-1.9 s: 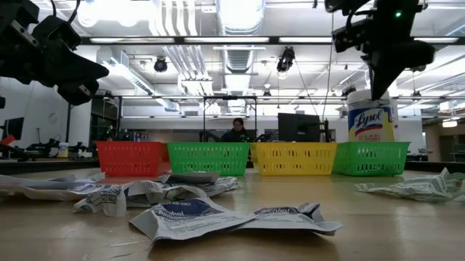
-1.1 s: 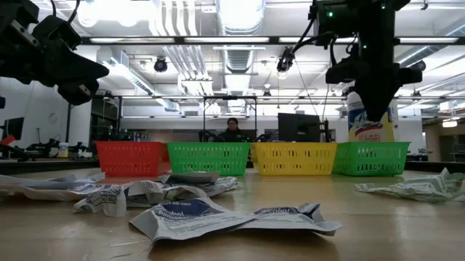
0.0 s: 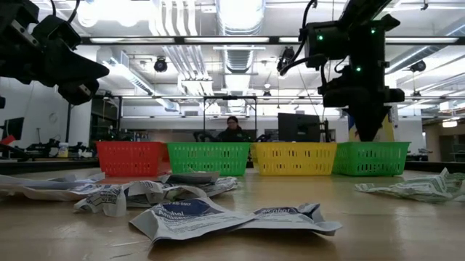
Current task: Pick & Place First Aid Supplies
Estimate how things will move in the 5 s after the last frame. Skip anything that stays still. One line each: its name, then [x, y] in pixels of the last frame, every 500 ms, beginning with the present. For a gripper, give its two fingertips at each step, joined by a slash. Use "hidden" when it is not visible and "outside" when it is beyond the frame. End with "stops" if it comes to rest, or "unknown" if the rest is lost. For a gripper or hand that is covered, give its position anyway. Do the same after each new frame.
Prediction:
blue and white alcohol wipe packet: [283, 220] [283, 220] [283, 220] [283, 220] [283, 220] [283, 220] [283, 220] [283, 220] [283, 220] [287, 208] [291, 196]
robot's right gripper: [365, 145]/[365, 145] [359, 130]/[362, 130] [321, 92]/[321, 94] [328, 51]/[324, 57] [348, 65]/[338, 76] [319, 145]/[311, 150] [306, 146]/[298, 153] [308, 161]/[300, 170] [299, 184]/[297, 186] [283, 219]/[284, 213] [296, 205]/[295, 202]

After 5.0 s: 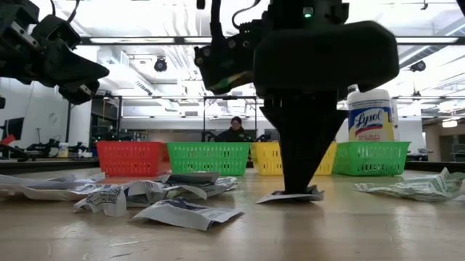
blue and white alcohol wipe packet: [291, 196] [305, 189] [327, 67] [342, 80] [358, 92] [367, 99] hidden hidden hidden hidden hidden
robot's right gripper: [296, 205]/[295, 202] [310, 182]/[310, 182] [326, 68]/[326, 68] [353, 57]/[353, 57] [384, 83]/[384, 83] [362, 111]/[362, 111] [359, 142]/[359, 142] [357, 159]/[357, 159] [350, 156]/[354, 155] [351, 136]/[357, 133] [326, 108]/[330, 107]

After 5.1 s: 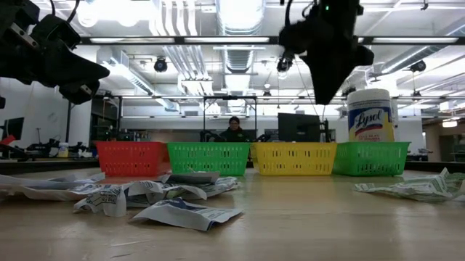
small printed wipe packet: [218, 182] [218, 182] [218, 182] [218, 182] [218, 182] [218, 182] [219, 182] [223, 183] [233, 182] [238, 180] [238, 180]
white packet with blue print: [209, 188] [209, 188] [209, 188] [209, 188] [209, 188] [209, 188] [209, 188] [212, 188] [229, 188] [239, 188] [240, 188]
flat grayish packet: [190, 178] [190, 178] [190, 178] [190, 178] [190, 178] [190, 178] [190, 178] [193, 177] [198, 179] stops
robot's right gripper: [319, 105]/[323, 105] [274, 74]/[278, 79] [253, 58]/[254, 64] [246, 71]/[247, 77] [229, 129]/[232, 133] [226, 168]/[230, 167] [225, 172]/[230, 171] [236, 185]/[241, 182] [252, 184]/[256, 180] [255, 160]/[259, 159] [249, 159]/[251, 158]

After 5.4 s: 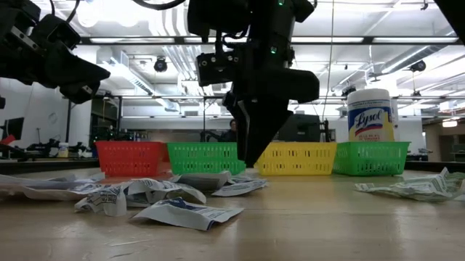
small printed wipe packet: [238, 180] [238, 180] [239, 180] [239, 180] [236, 178] [242, 173] [278, 146] [308, 134] [335, 113] [358, 109] [365, 135]
white packet with blue print: [240, 188] [240, 187] [241, 187] [242, 186] [232, 186] [211, 186] stops
flat grayish packet: [201, 181] [201, 181] [202, 181] [202, 181] [192, 180] [179, 179] stops
robot's right gripper: [249, 163]/[242, 159] [241, 168]/[234, 164] [247, 177]/[241, 173] [248, 182]/[245, 180] [247, 180]/[246, 179] [256, 177]/[256, 177] [305, 138]/[305, 138] [347, 127]/[347, 127] [347, 108]/[347, 108] [376, 111]/[376, 111] [379, 138]/[379, 138]

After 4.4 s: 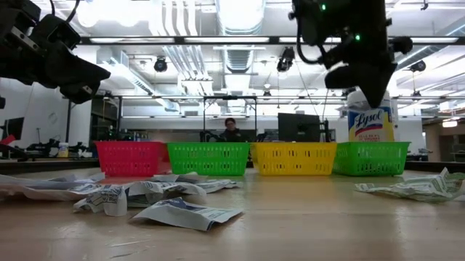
small printed wipe packet: [357, 106] [364, 131] hidden hidden hidden hidden hidden hidden hidden hidden hidden
robot's right gripper: [375, 107]/[375, 107] [377, 137]/[377, 137] [374, 149]/[374, 149] [372, 149]/[374, 147] [372, 139]/[375, 135] [343, 126]/[343, 125] [291, 117]/[291, 117] [246, 63]/[246, 63] [227, 88]/[227, 90] [208, 144]/[205, 144] [191, 160]/[188, 157]

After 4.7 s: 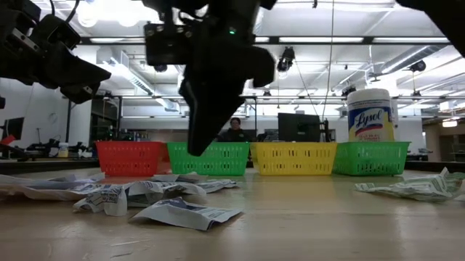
thin white sachet: hidden hidden hidden hidden hidden hidden hidden hidden [173, 175] [174, 159] [175, 144]
robot's right gripper: [196, 154]/[193, 152] [194, 164]/[192, 161] [191, 166]/[189, 163] [192, 178]/[189, 175] [193, 172]/[190, 169] [199, 170]/[196, 168] [193, 178]/[191, 175] [195, 182]/[192, 180] [189, 180]/[188, 179] [184, 178]/[184, 178] [195, 143]/[195, 143]

